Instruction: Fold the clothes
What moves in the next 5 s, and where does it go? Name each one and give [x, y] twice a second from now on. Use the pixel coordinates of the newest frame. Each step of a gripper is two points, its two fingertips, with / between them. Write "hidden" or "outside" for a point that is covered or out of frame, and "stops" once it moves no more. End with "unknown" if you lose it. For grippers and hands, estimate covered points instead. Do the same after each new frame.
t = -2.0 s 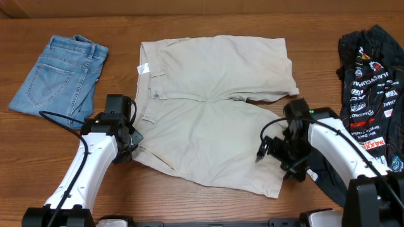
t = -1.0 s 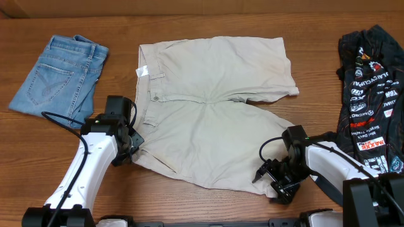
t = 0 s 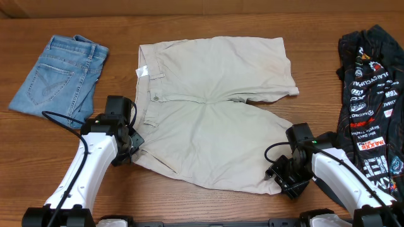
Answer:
beige shorts: [213, 111] [212, 113] [210, 117] [207, 123] [205, 129] [205, 128] [206, 119] [208, 111] stops
robot's left gripper: [127, 152]/[129, 151] [127, 152]/[129, 151] [123, 161]/[125, 160] [116, 158]/[118, 157] [120, 155]/[122, 154] [122, 154]/[124, 153] [123, 151]/[124, 150] [129, 134]/[131, 133] [140, 134]/[142, 133] stops
robot's right gripper: [266, 181]/[279, 193] [273, 187]/[274, 188] [279, 182]/[281, 184] [291, 135]/[295, 137] [280, 148]/[290, 152] [269, 156]/[288, 168] [277, 152]/[278, 153] [290, 111]/[290, 111] [283, 119]/[304, 133] [276, 151]/[297, 165] [269, 161]/[285, 173]

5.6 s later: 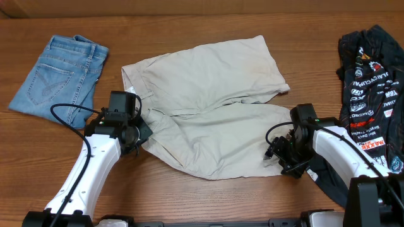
beige shorts: [209, 109] [209, 109] [209, 109] [209, 108] [209, 108] [206, 106] [211, 95] [213, 87] [212, 84] [210, 82] [206, 80]
robot's left gripper: [140, 137]/[141, 136] [140, 137]/[141, 136] [139, 138]/[141, 137] [137, 138]/[139, 137] [132, 141]/[134, 140] [124, 160]/[126, 159] [120, 120]/[122, 119] [121, 91]/[123, 90] [123, 91]/[124, 90] [120, 90]/[121, 88] [101, 96]/[121, 74]
robot's right gripper: [265, 160]/[282, 172] [270, 161]/[284, 170] [276, 167]/[279, 169] [278, 166]/[282, 168] [287, 153]/[288, 154] [306, 137]/[307, 137] [301, 83]/[301, 83] [282, 63]/[282, 63] [278, 57]/[279, 57] [274, 51]/[275, 51] [261, 52]/[284, 56]

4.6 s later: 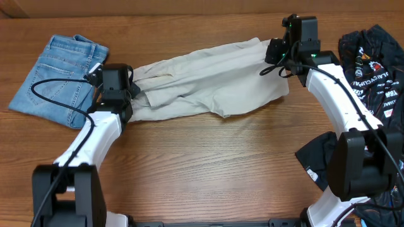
beige shorts: [209, 81] [205, 80] [203, 79] [203, 79] [203, 79] [203, 79] [202, 81] [201, 89] [201, 101] [201, 107] [201, 107]
robot's left gripper: [117, 88]/[121, 85] [107, 97]/[127, 77] [106, 99]/[127, 79] [117, 108]/[137, 89] [122, 110]/[139, 91] [127, 104]/[138, 90] [135, 108]/[135, 108] [145, 128]/[146, 128] [153, 153]/[153, 152] [148, 173]/[156, 166] [137, 160]/[152, 149]
robot's right gripper: [273, 49]/[273, 49] [261, 53]/[285, 57] [268, 72]/[295, 77] [267, 78]/[294, 84] [267, 79]/[294, 85] [269, 83]/[294, 88] [266, 78]/[287, 81] [259, 80]/[278, 83] stops

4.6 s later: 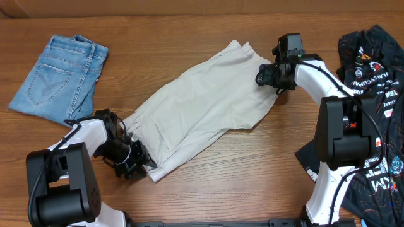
beige shorts: [201, 107] [201, 107] [201, 107] [201, 107] [189, 111] [170, 116] stops
robot's left gripper: [146, 175]/[156, 167] [134, 156]/[151, 143] [133, 153]/[148, 138] [144, 145]/[145, 145] [105, 139]/[105, 139] [81, 140]/[93, 125] [73, 156]/[89, 136] [92, 154]/[106, 136] [101, 148]/[117, 131] stops
robot's right gripper: [260, 80]/[279, 82] [260, 80]/[279, 82] [259, 80]/[279, 82] [258, 80]/[279, 83] [259, 83]/[281, 86] [239, 74]/[262, 74] [240, 78]/[262, 77] [218, 88]/[238, 77] [217, 84]/[220, 82] [212, 66]/[212, 66] [207, 65]/[231, 60]

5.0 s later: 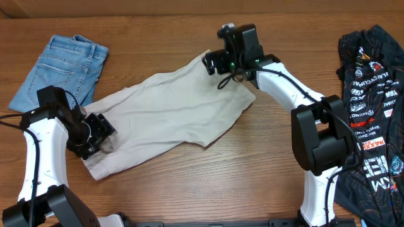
beige shorts: [170, 115] [170, 115] [169, 115] [203, 103] [218, 102] [218, 102] [216, 104] [213, 106] [190, 108] [176, 110] [172, 111]
robot's left gripper: [101, 148]/[116, 132] [100, 148]/[116, 132] [100, 149]/[116, 132] [99, 142]/[117, 124] [116, 124]/[137, 107] [141, 127]/[161, 113] [164, 120]/[171, 115] [149, 127]/[150, 126] [113, 128]/[115, 127] [101, 130]/[103, 129] [102, 130]/[104, 129]
robot's right gripper: [207, 65]/[231, 60] [231, 89]/[254, 86] [233, 98]/[234, 98] [280, 95]/[280, 95] [296, 101]/[297, 102] [297, 101]/[297, 101] [297, 102]/[297, 102] [291, 99]/[293, 100] [259, 75]/[262, 76] [279, 76]/[287, 78] [196, 86]/[197, 86]

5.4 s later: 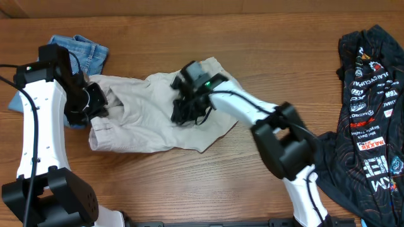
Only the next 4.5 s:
beige shorts: [165, 109] [176, 110] [178, 108] [181, 106] [187, 109] [193, 112] [193, 111] [193, 111] [195, 112] [202, 111]
robot's left gripper: [104, 115]/[106, 114] [132, 96]/[133, 94] [131, 87]/[132, 85] [146, 85]/[147, 84] [169, 88]/[171, 88] [200, 99]/[211, 96] [170, 73]/[184, 68] [150, 73]/[167, 68] [149, 97]/[165, 92] [150, 107]/[161, 104]
robot's right gripper: [173, 120]/[174, 119] [157, 134]/[158, 133] [149, 134]/[153, 133] [204, 98]/[211, 98] [221, 112]/[228, 112] [221, 114]/[230, 114] [233, 108]/[245, 108] [211, 90]/[221, 88] [208, 122]/[218, 120] [228, 120]/[235, 119]

